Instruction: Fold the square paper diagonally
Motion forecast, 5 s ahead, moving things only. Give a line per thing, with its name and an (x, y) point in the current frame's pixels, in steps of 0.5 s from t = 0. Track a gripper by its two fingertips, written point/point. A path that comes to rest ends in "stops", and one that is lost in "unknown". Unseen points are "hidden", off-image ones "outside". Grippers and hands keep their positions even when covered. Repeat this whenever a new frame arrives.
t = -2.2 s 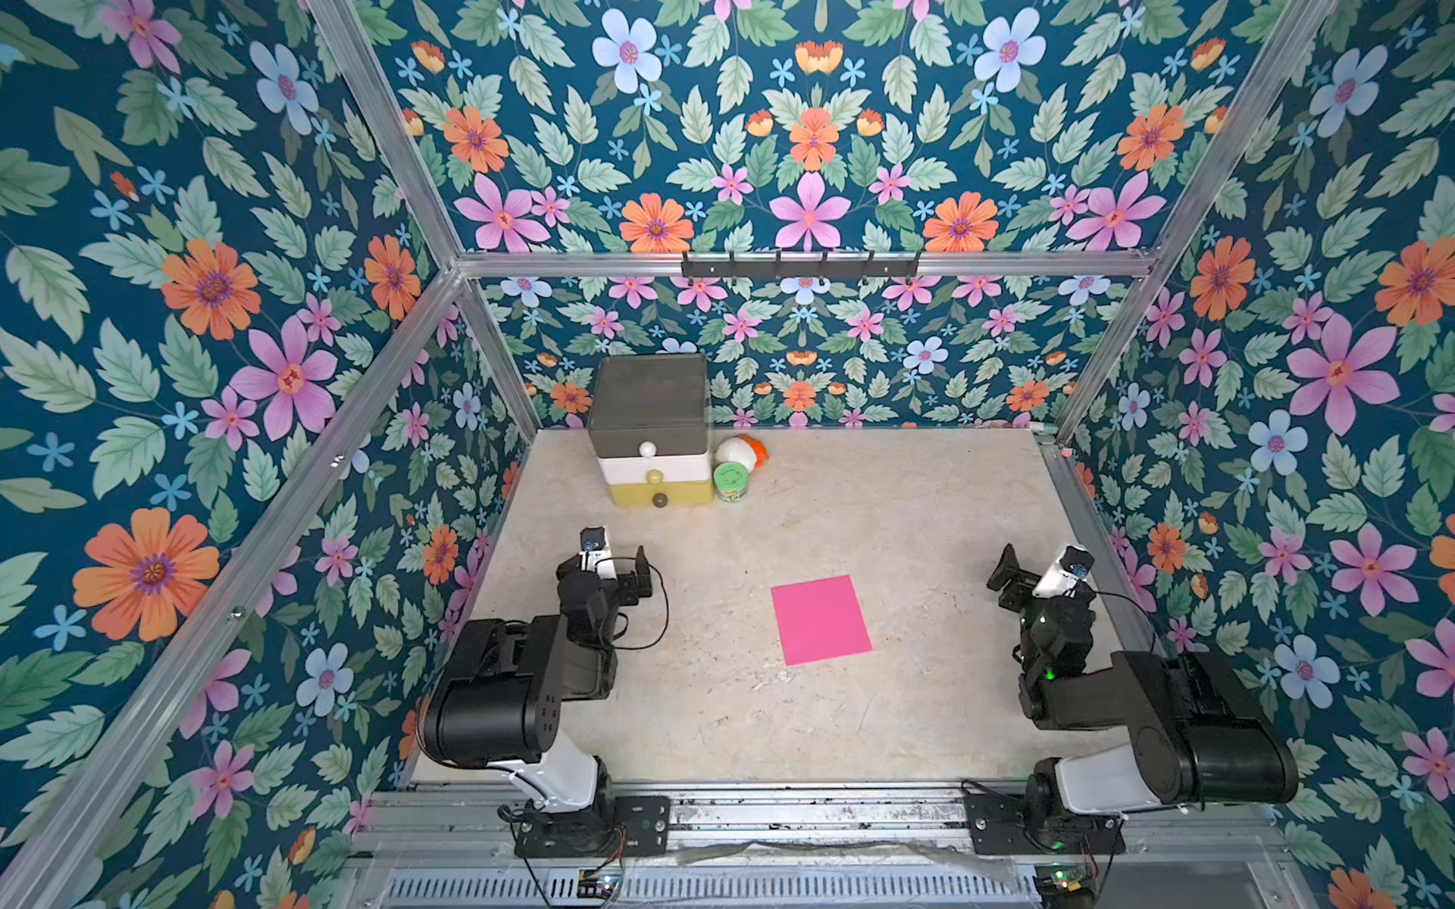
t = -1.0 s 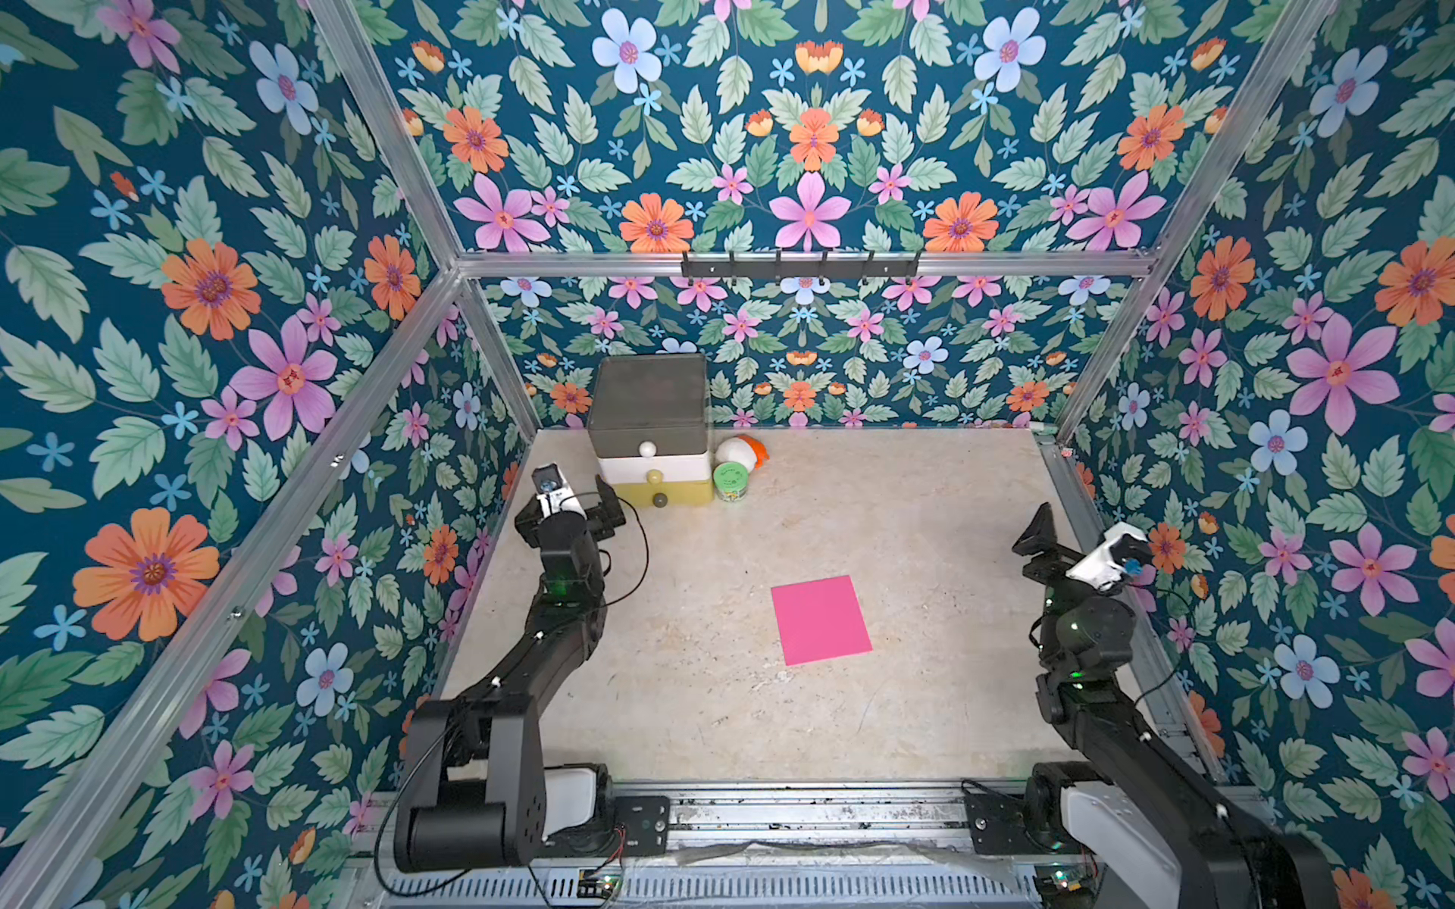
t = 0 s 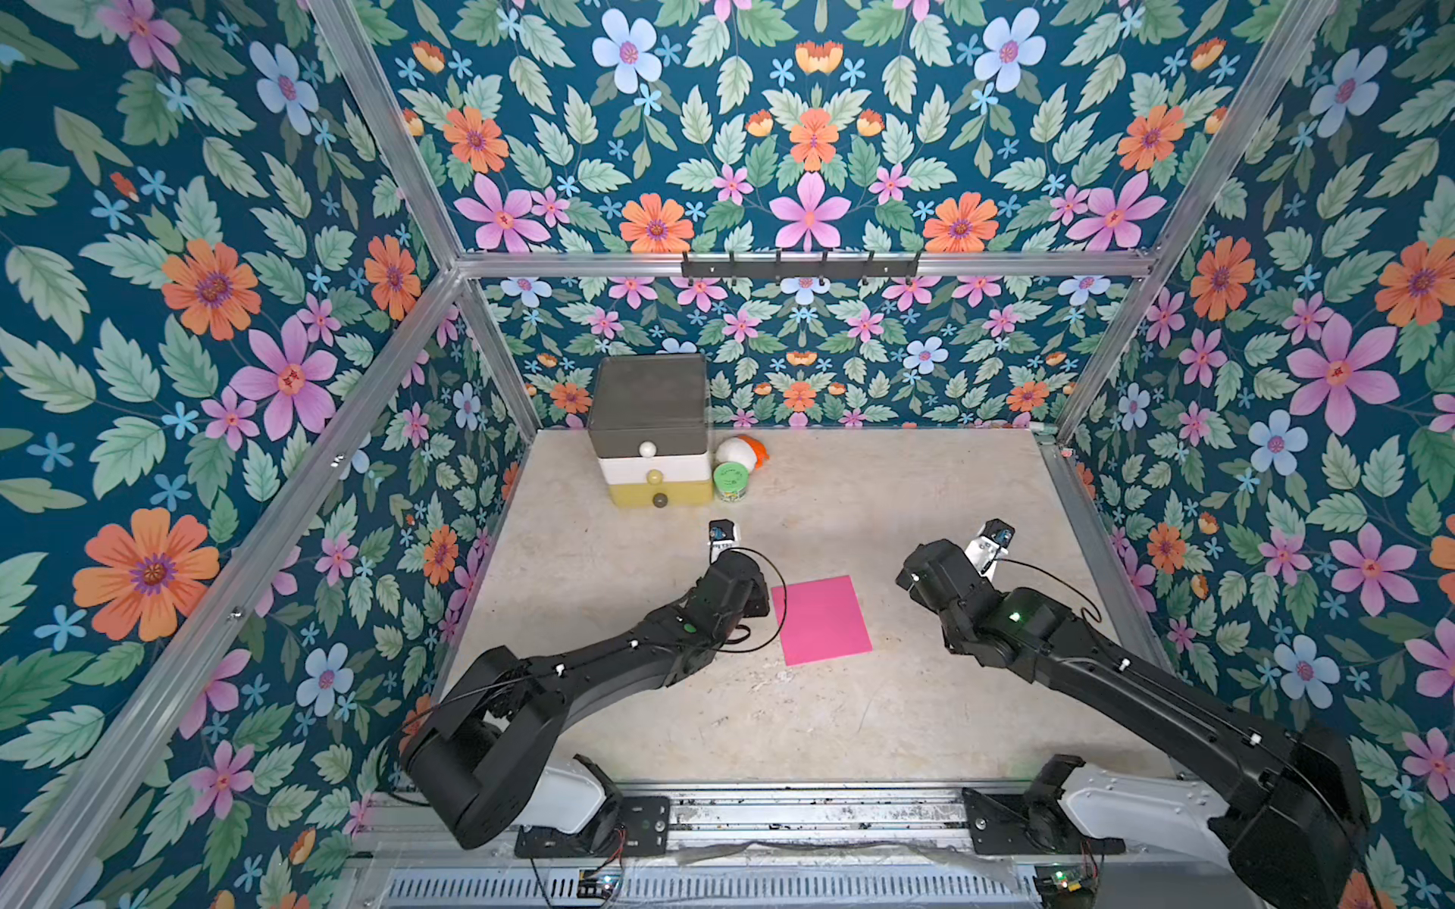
left gripper: (732, 589)/(766, 591) (755, 595)/(782, 600) (778, 602)/(798, 609) (780, 606)/(799, 613) stops
right gripper: (898, 582)/(916, 552) (881, 612)/(897, 583) (864, 643)/(878, 614) (849, 635)/(863, 606) (834, 625)/(848, 598) stops

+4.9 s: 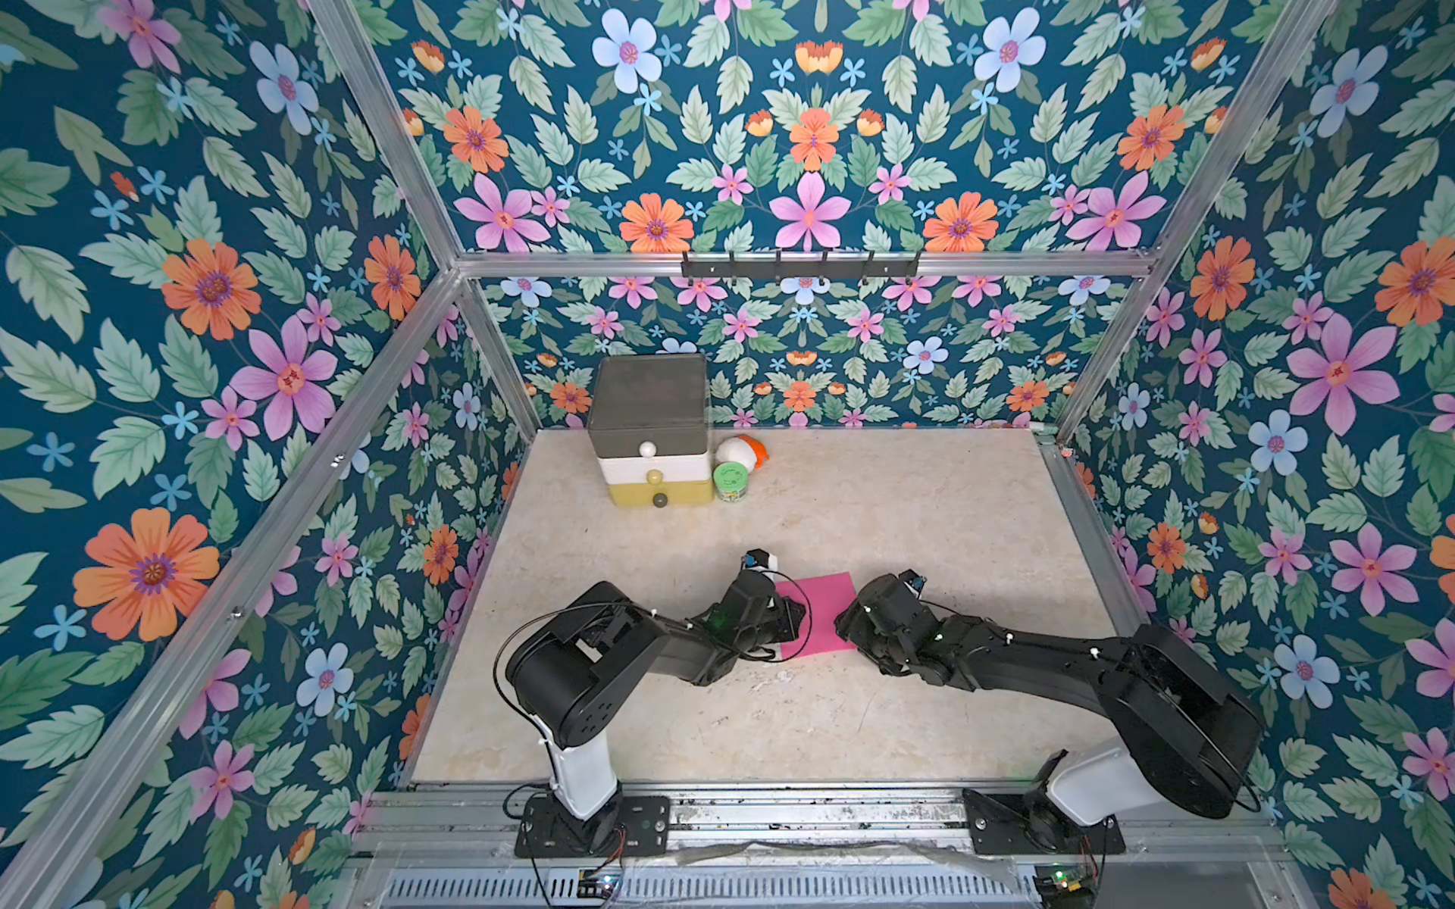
pink square paper: (818, 614) (818, 614) (818, 614) (820, 612) (823, 610) (843, 580) (856, 562) stops
left gripper: (789, 609)/(798, 618) (789, 609)/(798, 618) (791, 609)/(800, 618) (791, 609)/(800, 617) (790, 609)/(799, 616) (768, 572)/(795, 572) (770, 545)/(801, 544) (794, 540)/(813, 545) (815, 539)/(823, 547) stops
right gripper: (834, 627)/(848, 607) (832, 623)/(843, 600) (821, 593)/(834, 579) (822, 596)/(839, 583) (837, 604)/(847, 594) (860, 581)/(865, 574) (874, 565)/(879, 558) (880, 568)/(884, 561) (882, 572)/(886, 565) stops

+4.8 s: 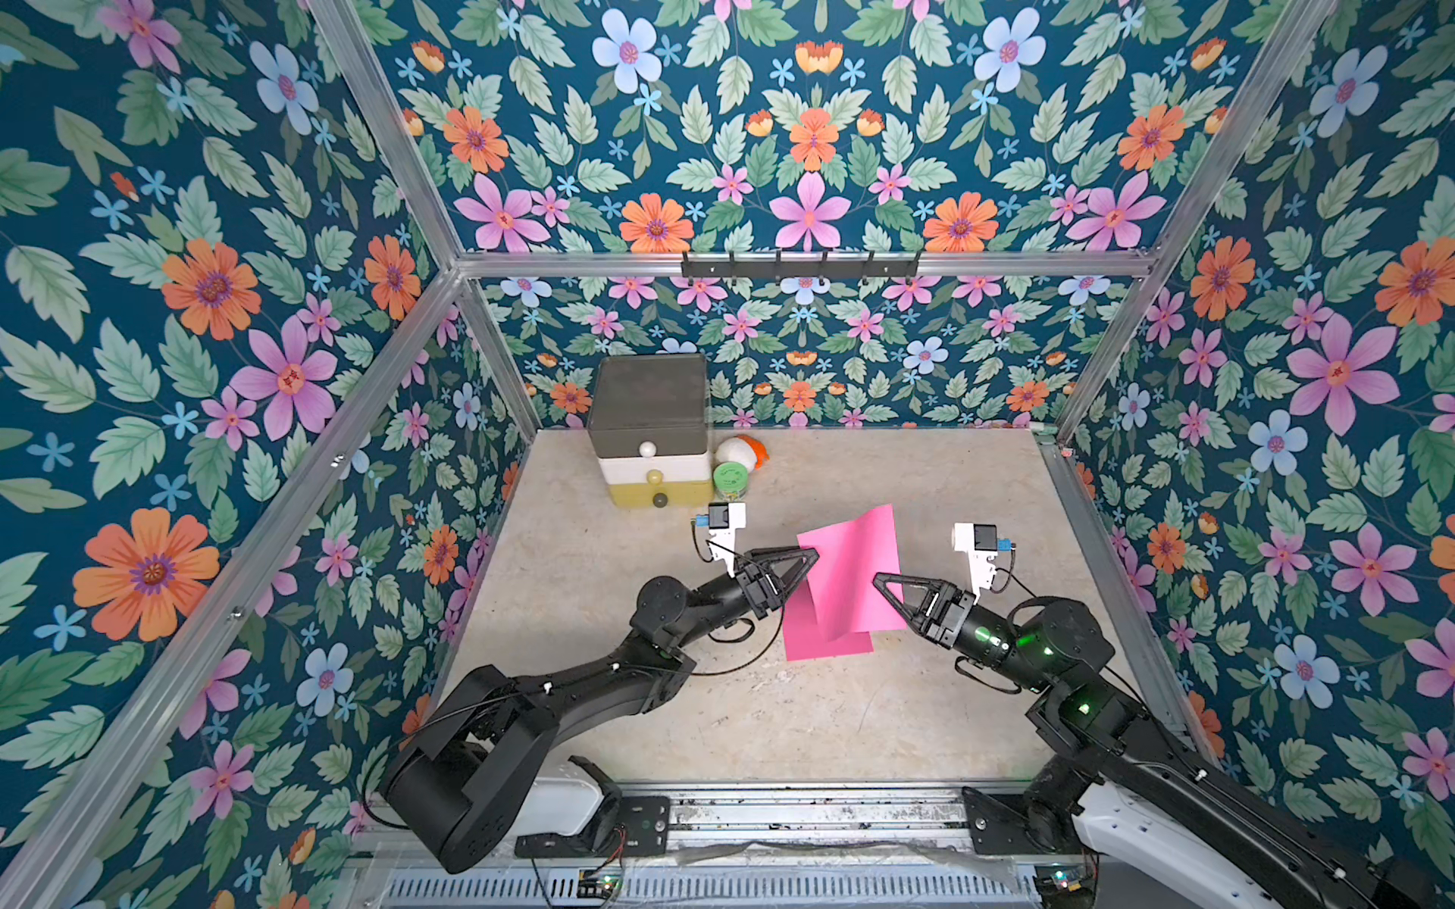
pink square paper: (852, 570) (852, 573) (844, 573) (844, 574) (849, 577) (855, 582) (861, 595) (870, 624) (877, 641) (877, 656) (886, 664)
left gripper: (814, 550)/(818, 554) (807, 543)/(812, 548) (796, 540)/(800, 544) (806, 548)/(812, 552) (832, 563)/(838, 567) (838, 582)/(845, 586) (847, 597)/(852, 601) (853, 615)/(860, 619) (866, 632)/(872, 636) (873, 640)/(880, 644) (879, 647)/(886, 651)
right gripper: (873, 579)/(875, 573) (875, 579)/(880, 573) (875, 583)/(880, 578) (874, 584)/(878, 579) (871, 584)/(876, 577) (871, 587)/(875, 580) (874, 601)/(878, 597) (889, 638)/(893, 633) (899, 656)/(903, 652) stops

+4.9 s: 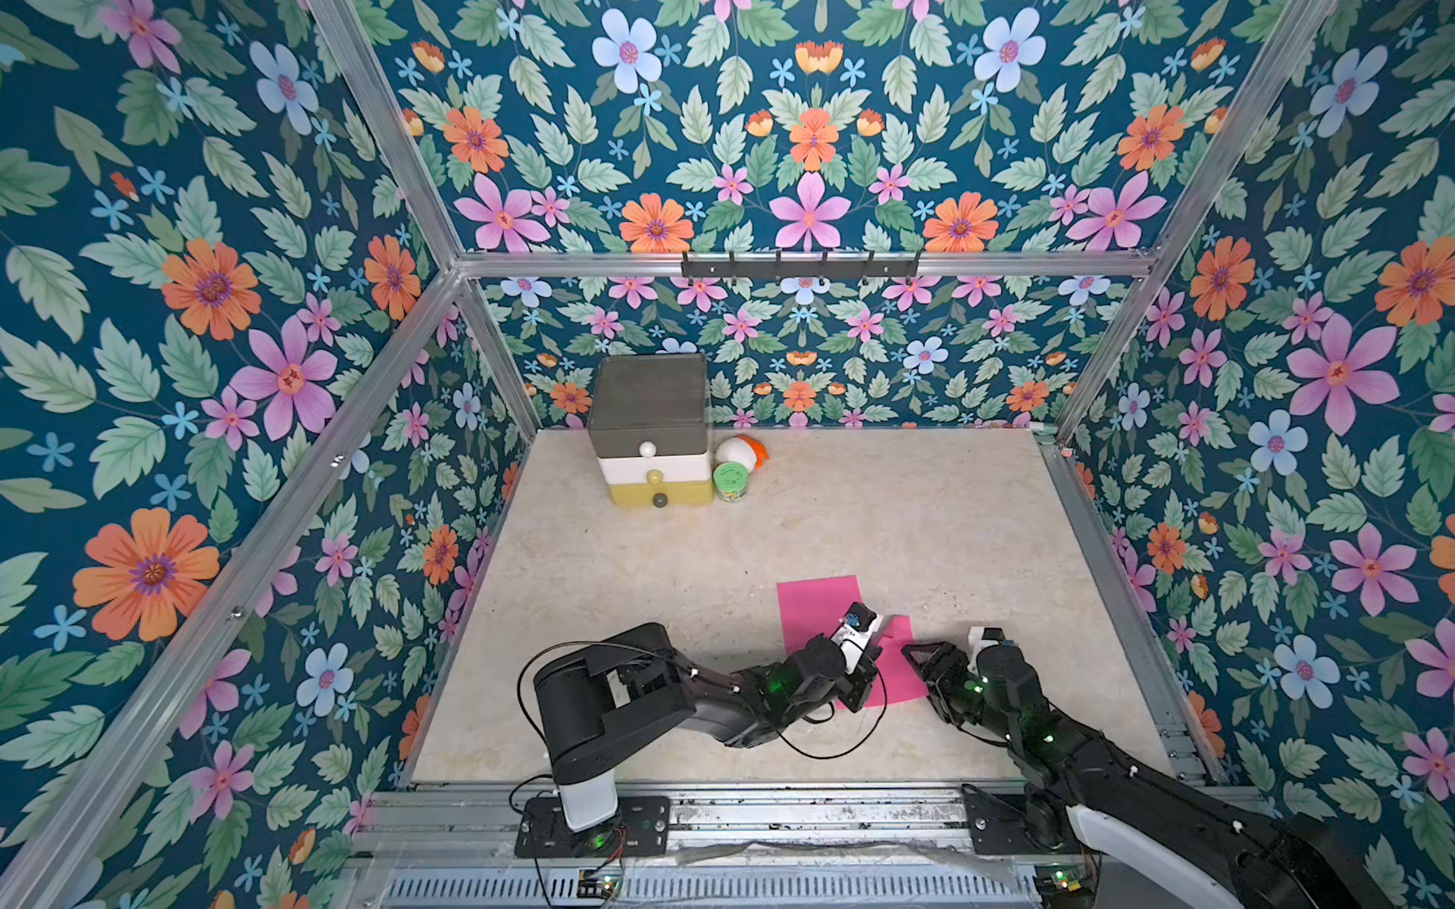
left gripper: (875, 645)/(882, 650) (894, 652)/(901, 658) (910, 659)/(917, 666) (913, 663)/(919, 669) (914, 663)/(921, 669) (914, 666)/(920, 673) (912, 666)/(918, 673) (898, 660)/(913, 684) (885, 654)/(910, 693) stops

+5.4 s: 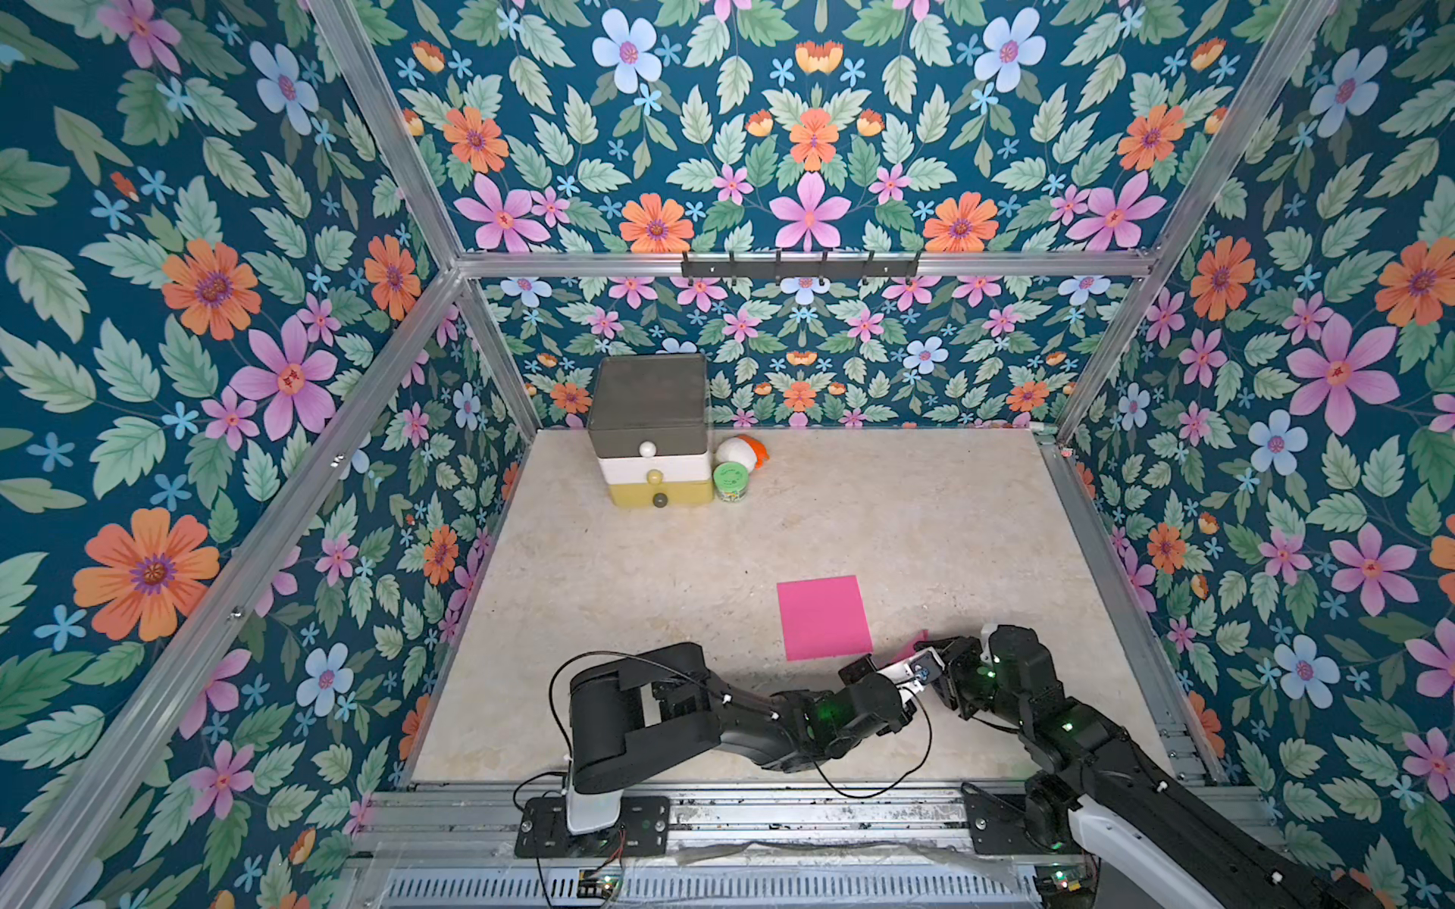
pink square paper: (898, 670) (873, 664) (869, 660) (864, 657) (863, 655) (860, 648) (856, 641) (865, 653) (877, 668) stops
left gripper: (887, 657)/(921, 695) (875, 654)/(889, 677) (873, 651)/(885, 660) (867, 648)/(878, 655) (867, 646)/(879, 655) (862, 637)/(873, 645) (857, 628)/(866, 636) (864, 641)/(873, 650) (875, 658)/(885, 670) stops
right gripper: (916, 648)/(923, 641) (939, 677)/(921, 632) (931, 651)/(923, 622) (914, 648)/(908, 621) (900, 650)/(895, 624) (912, 649)/(905, 621) (923, 648)/(915, 617) (931, 668)/(921, 626) (934, 696)/(923, 644) (933, 696)/(919, 644) (932, 682)/(926, 639)

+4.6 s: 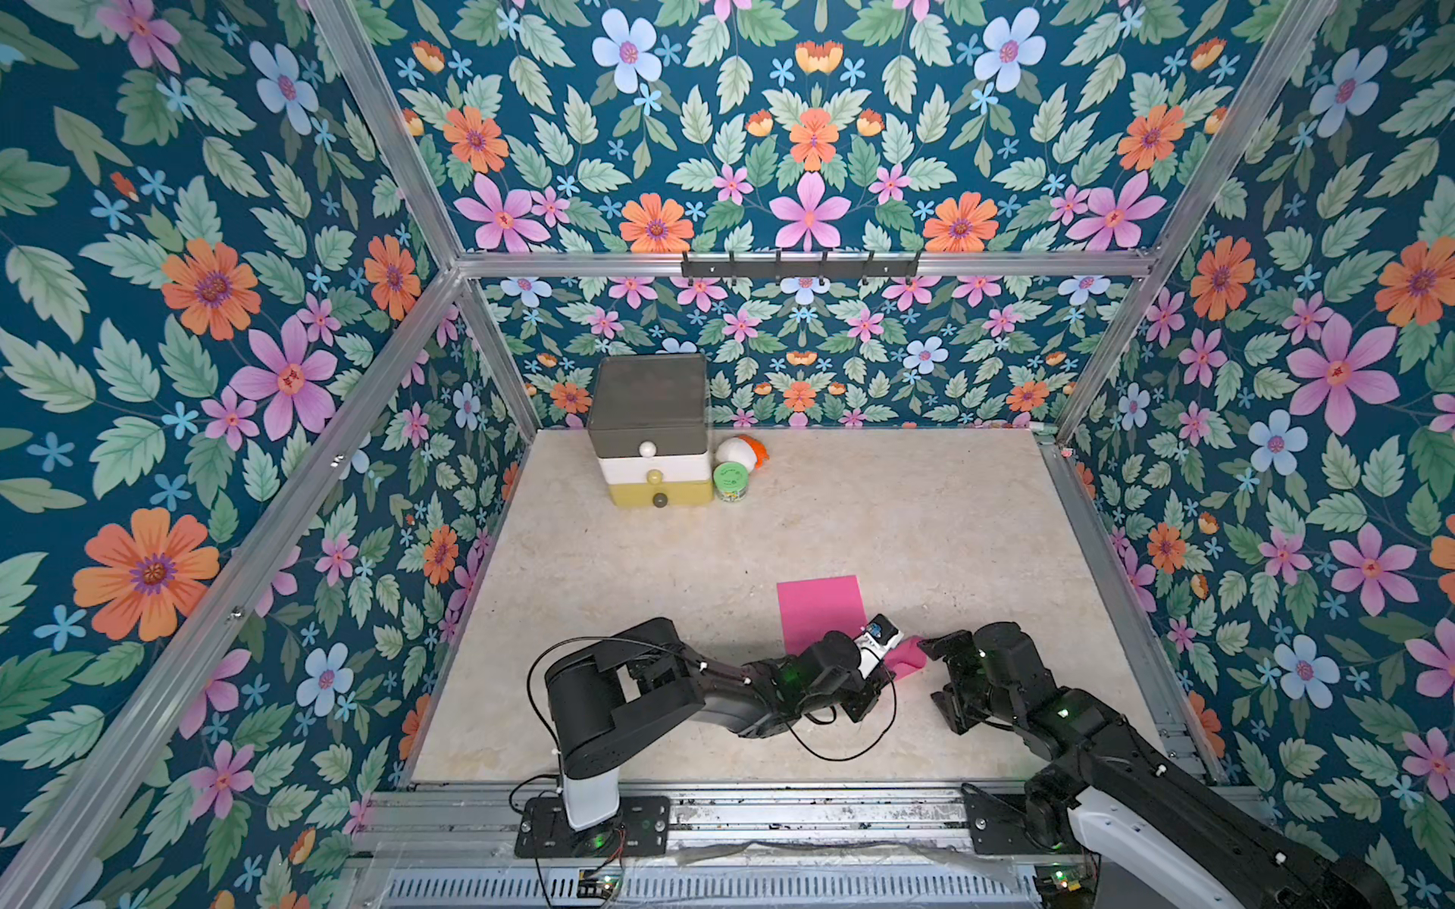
right gripper: (932, 695)/(918, 643) (932, 678)/(928, 637) (930, 667)/(933, 632) (926, 669)/(927, 631) (920, 674)/(921, 634) (909, 675)/(910, 636) (905, 677)/(902, 636) (904, 678)/(898, 638) (902, 679)/(894, 639) (900, 679)/(891, 641) (921, 659)/(911, 628)

